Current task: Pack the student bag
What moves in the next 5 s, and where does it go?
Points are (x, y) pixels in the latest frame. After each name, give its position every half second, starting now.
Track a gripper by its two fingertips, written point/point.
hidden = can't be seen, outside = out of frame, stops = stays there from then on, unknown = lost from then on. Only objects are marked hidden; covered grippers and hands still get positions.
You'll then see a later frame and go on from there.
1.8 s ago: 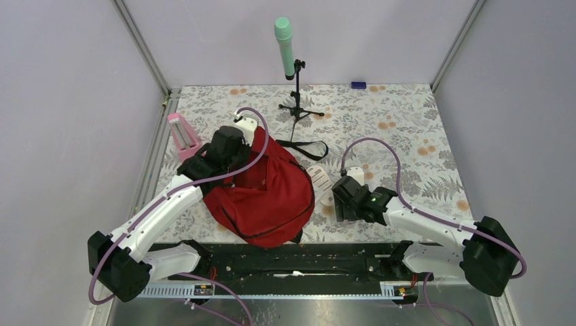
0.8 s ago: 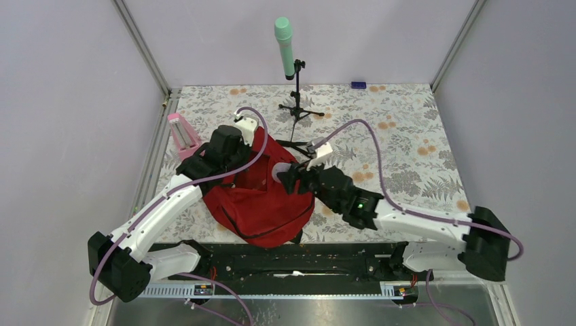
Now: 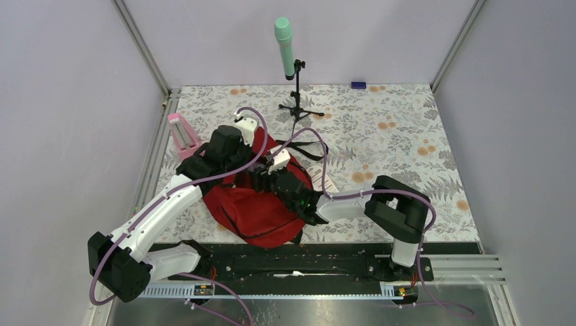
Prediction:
small clear round jar: (259, 171) (251, 179) (249, 181) (247, 180) (242, 179) (238, 177) (238, 177) stops
robot's left gripper: (248, 156)/(248, 156) (249, 157)/(249, 157) (249, 157)/(249, 157) (248, 157)/(248, 157) (247, 157)/(247, 157) (244, 154)/(244, 154) (243, 155)/(243, 155) (243, 154)/(243, 154) (239, 147)/(239, 147) stops
robot's right gripper: (250, 172)/(265, 165) (258, 179)/(278, 168) (261, 184)/(276, 174) (253, 186)/(261, 181) (246, 186)/(252, 183) (239, 178)/(247, 174) (249, 186)/(265, 173) (303, 171)/(324, 166) (333, 179)/(350, 182) (327, 185)/(338, 188) (327, 189)/(333, 190)

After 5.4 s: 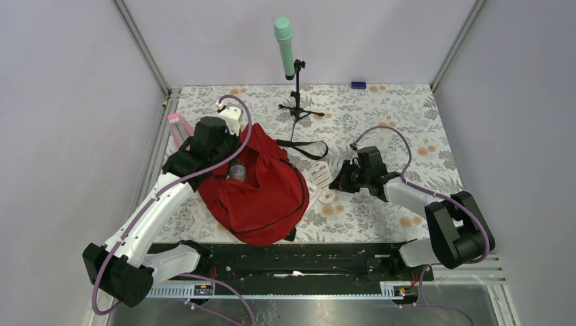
white oval blister pack: (323, 182) (336, 169) (320, 174) (287, 187) (266, 181) (255, 171) (250, 167) (249, 162) (242, 159) hidden hidden
robot's right gripper: (330, 187)/(330, 187) (343, 175)/(343, 175) (330, 180)/(330, 180) (297, 195)/(297, 195) (276, 185)/(276, 185) (260, 176)/(260, 176) (257, 170)/(257, 170) (256, 162)/(256, 162) (244, 154)/(244, 154) (233, 155)/(239, 156) (237, 157)/(251, 159)

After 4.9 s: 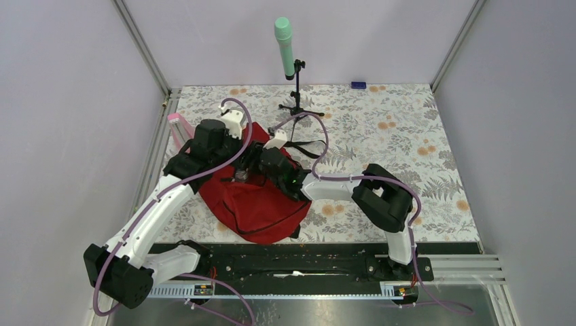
flat clear stationery packet: hidden hidden (311, 193) (311, 193) (311, 193) (311, 193) (311, 193) (311, 193) (311, 193) (316, 190) (328, 183)
robot's left gripper: (245, 151)/(245, 151) (245, 151)/(245, 151) (241, 147)/(241, 147) (234, 142)/(234, 142) stops
robot's right gripper: (235, 156)/(247, 158) (243, 159)/(259, 159) (261, 164)/(278, 160) (315, 171)/(332, 172) (319, 190)/(330, 197) (314, 190)/(323, 197) (311, 186)/(318, 193) (309, 188)/(313, 192) (309, 190)/(309, 190) (317, 179)/(317, 179) (339, 173)/(339, 173)

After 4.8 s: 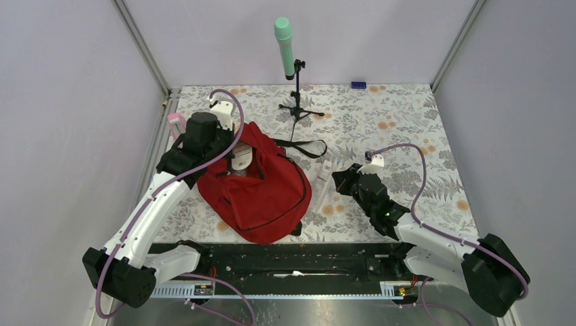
small clear round jar: (239, 169) (241, 177) (241, 178) stops
white oval blister pack: (241, 157) (251, 160) (251, 162) hidden hidden hidden hidden hidden hidden (253, 165) (253, 165)
flat clear stationery packet: (322, 186) (336, 177) (317, 168) (299, 178) (295, 181) (295, 184) (295, 184) (293, 181) (294, 178) (288, 187) (273, 193)
robot's left gripper: (233, 142)/(233, 142) (226, 130)/(250, 137) (266, 139)/(278, 158) (289, 157)/(291, 178) (294, 166)/(295, 181) (297, 177)/(297, 177) (296, 178)/(296, 179) (294, 172)/(294, 173) (251, 146)/(272, 159) (233, 163)/(259, 168) (238, 167)/(245, 168)
robot's right gripper: (333, 173)/(333, 173) (337, 162)/(337, 162) (318, 156)/(318, 156) (302, 167)/(302, 167) (298, 170)/(298, 170) (297, 169)/(297, 169) (299, 185)/(307, 170) (289, 194)/(289, 194) (291, 192)/(291, 192) (283, 199)/(283, 199) (270, 204)/(270, 204)

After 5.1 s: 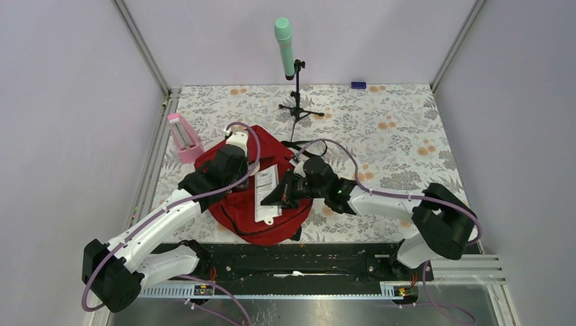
flat clear stationery packet: (267, 195) (258, 190) (252, 189) (248, 189) (253, 178) (257, 168) hidden hidden hidden hidden hidden
robot's right gripper: (262, 204)/(262, 204) (252, 198)/(252, 198) (246, 197)/(246, 197) (243, 199)/(243, 199) (248, 178)/(248, 178) (245, 162)/(245, 162) (235, 161)/(236, 161) (237, 161)/(246, 165) (245, 164)/(256, 168) (254, 162)/(266, 162) (302, 161)/(318, 163)

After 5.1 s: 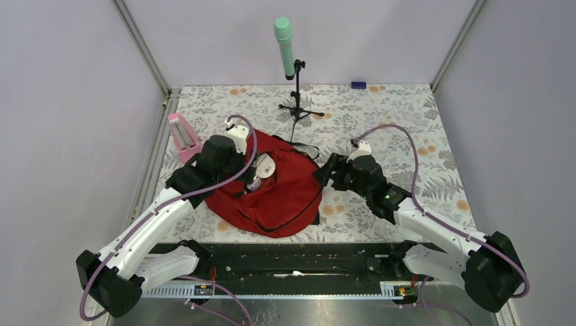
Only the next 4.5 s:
red backpack: (262, 185) (260, 183) (258, 182) (258, 179) (254, 171) (250, 169) stops
pink-capped pencil tube: hidden hidden hidden hidden (276, 213) (264, 211) hidden hidden hidden (285, 198)
robot's left gripper: (234, 160)/(254, 168) (273, 180)/(290, 195) (291, 204)/(308, 220) (294, 205)/(294, 205) (270, 162)/(270, 162) (259, 153)/(259, 153) (252, 151)/(252, 151) stops
robot's right gripper: (313, 173)/(330, 175) (316, 188)/(319, 189) (312, 186)/(312, 186) (309, 179)/(312, 180) (315, 180)/(327, 178) (290, 217)/(305, 210) (254, 219)/(271, 210) (263, 215)/(281, 206) (270, 215)/(284, 207) (279, 217)/(291, 208)

